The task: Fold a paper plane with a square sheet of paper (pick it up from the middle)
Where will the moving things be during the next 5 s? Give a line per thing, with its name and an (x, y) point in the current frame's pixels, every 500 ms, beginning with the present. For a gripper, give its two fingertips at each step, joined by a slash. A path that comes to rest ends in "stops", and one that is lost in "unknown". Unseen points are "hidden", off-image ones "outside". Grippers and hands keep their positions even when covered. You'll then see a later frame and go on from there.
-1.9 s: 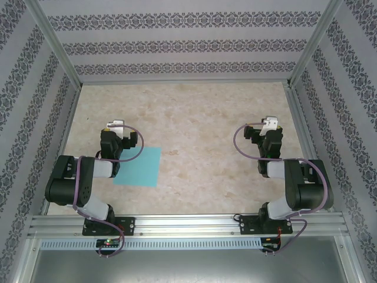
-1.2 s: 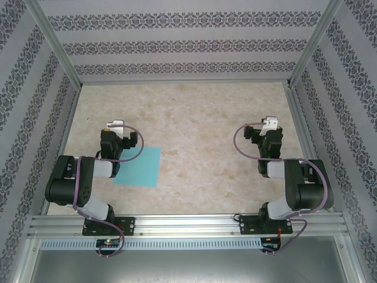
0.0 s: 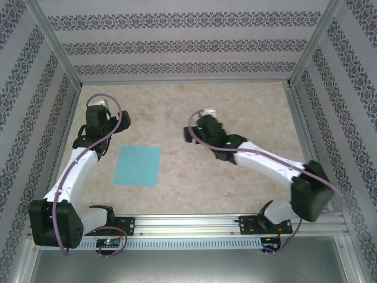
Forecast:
turquoise sheet of paper: (138, 166) (138, 166) (145, 164) (181, 154) (188, 152) (188, 152) (188, 152) (188, 151) (188, 150) (184, 148) (180, 147)
robot's left gripper: (103, 123)/(124, 116) (96, 133)/(117, 124) (94, 133)/(115, 123) (96, 134)/(117, 124) (109, 140)/(127, 130) (113, 140)/(131, 130) (115, 141)/(133, 131) (116, 142)/(133, 132) (117, 143)/(134, 133) (138, 153)/(152, 146) (156, 153)/(167, 148)
robot's right gripper: (189, 129)/(210, 127) (145, 163)/(162, 151) (151, 168)/(166, 154) (194, 148)/(211, 139) (181, 147)/(199, 138) (182, 152)/(199, 143) (180, 155)/(196, 147) (181, 154)/(196, 147) (184, 152)/(195, 147) (180, 149)/(185, 149) (178, 148)/(184, 149)

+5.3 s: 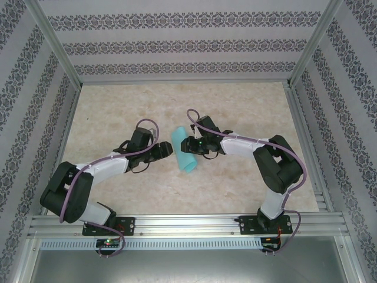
turquoise sheet of paper: (184, 149) (192, 152) stops
robot's left gripper: (159, 154)/(171, 150) (164, 153)/(175, 149) (170, 153)/(180, 149) (171, 147)/(179, 144) (169, 145)/(177, 142) (173, 142)/(179, 140) (178, 146)/(182, 144) (178, 147)/(183, 145) (179, 145)/(183, 143) (182, 144)/(185, 143) (184, 147)/(186, 146)
robot's right gripper: (182, 149)/(188, 150) (192, 153)/(205, 153) (196, 154)/(207, 154) stops

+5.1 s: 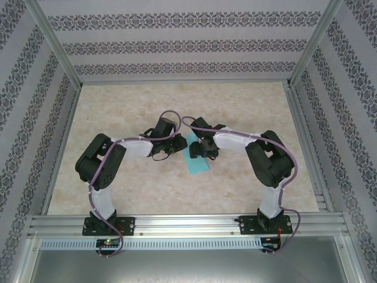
robot's right gripper: (195, 156)/(208, 156) (194, 157)/(208, 156) (193, 155)/(206, 155) (192, 142)/(197, 143) (188, 146)/(190, 147) (194, 148)/(195, 148) (198, 147)/(199, 147) (193, 138)/(194, 138) (194, 143)/(194, 143) (196, 132)/(196, 132) (192, 136)/(192, 136)

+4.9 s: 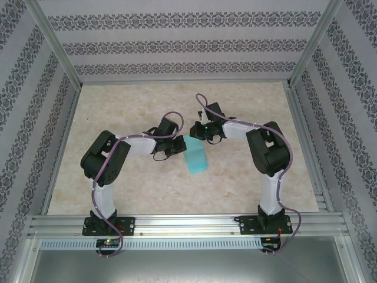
turquoise sheet of paper: (194, 153) (194, 153) (195, 153) (195, 153) (195, 153) (195, 153) (193, 154) (188, 154) stops
robot's left gripper: (184, 150)/(184, 150) (184, 150)/(184, 150) (184, 150)/(184, 150) (184, 150)/(184, 150) (184, 150)/(184, 150) (184, 150)/(184, 150) (184, 149)/(184, 149) (176, 143)/(179, 142) (161, 151)/(164, 150) (166, 162)/(168, 161) (180, 166)/(180, 166)
robot's right gripper: (190, 135)/(191, 135) (196, 135)/(197, 135) (197, 140)/(198, 140) (195, 154)/(196, 154) (197, 158)/(198, 159) (205, 168)/(206, 168) (203, 170)/(204, 171) (189, 173)/(191, 174) (189, 162)/(192, 163) (184, 172)/(186, 173) (188, 157)/(190, 157)

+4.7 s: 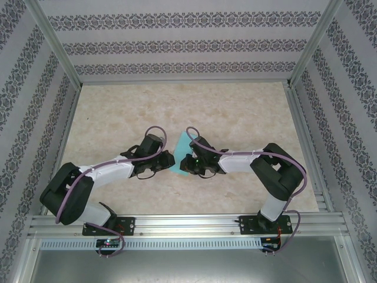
robot's left gripper: (172, 163)/(174, 162) (186, 166)/(186, 166) (188, 169)/(188, 169) (188, 171)/(188, 171) stops
robot's right gripper: (181, 168)/(183, 169) (191, 158)/(192, 158) (189, 162)/(189, 162) (189, 162)/(189, 162) (189, 163)/(189, 163) (195, 148)/(195, 148) (200, 137)/(200, 137) (197, 149)/(197, 149) (189, 162)/(189, 162) (190, 156)/(190, 156) (194, 144)/(194, 144)

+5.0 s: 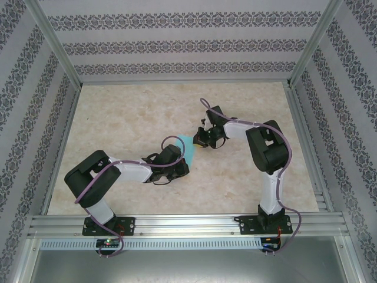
robot's left gripper: (187, 172)/(187, 172) (186, 173)/(187, 173) (186, 173)/(186, 173) (186, 168)/(188, 168) (188, 170)/(189, 170) (187, 176)/(188, 176) (182, 170)/(187, 169) (155, 159)/(166, 154) (138, 166)/(153, 155) (143, 166)/(158, 157) (154, 165)/(167, 158)
robot's right gripper: (194, 144)/(194, 144) (202, 133)/(202, 133) (190, 149)/(190, 149) (189, 150)/(189, 150) (188, 150)/(188, 150) (188, 149)/(188, 150) (190, 149)/(190, 149) (179, 137)/(184, 138) (168, 158)/(173, 158) (172, 160)/(177, 160) (183, 143)/(188, 145)

